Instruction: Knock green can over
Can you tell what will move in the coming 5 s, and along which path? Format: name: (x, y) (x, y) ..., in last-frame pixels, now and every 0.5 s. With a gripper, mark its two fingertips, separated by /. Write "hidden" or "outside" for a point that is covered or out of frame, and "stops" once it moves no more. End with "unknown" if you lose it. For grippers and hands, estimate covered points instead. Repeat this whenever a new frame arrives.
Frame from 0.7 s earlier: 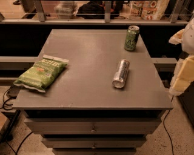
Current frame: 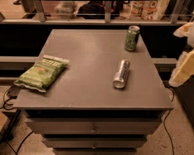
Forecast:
robot gripper: (172, 84)/(174, 34) (168, 72)/(177, 28) (164, 60)/(179, 23) (159, 51)/(178, 22) (156, 51)/(174, 24) (148, 49)/(166, 24) (140, 48)/(156, 26) (131, 47)/(145, 28) (123, 47)/(133, 31) (124, 41)/(129, 35) (126, 42)/(130, 35)

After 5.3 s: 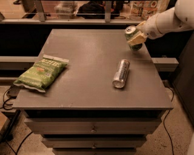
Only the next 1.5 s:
green can: (134, 38) (130, 43) (127, 47) (125, 51)
robot gripper: (128, 43)/(131, 36) (125, 48)/(127, 40) (123, 53)/(123, 45) (121, 56)/(121, 48)

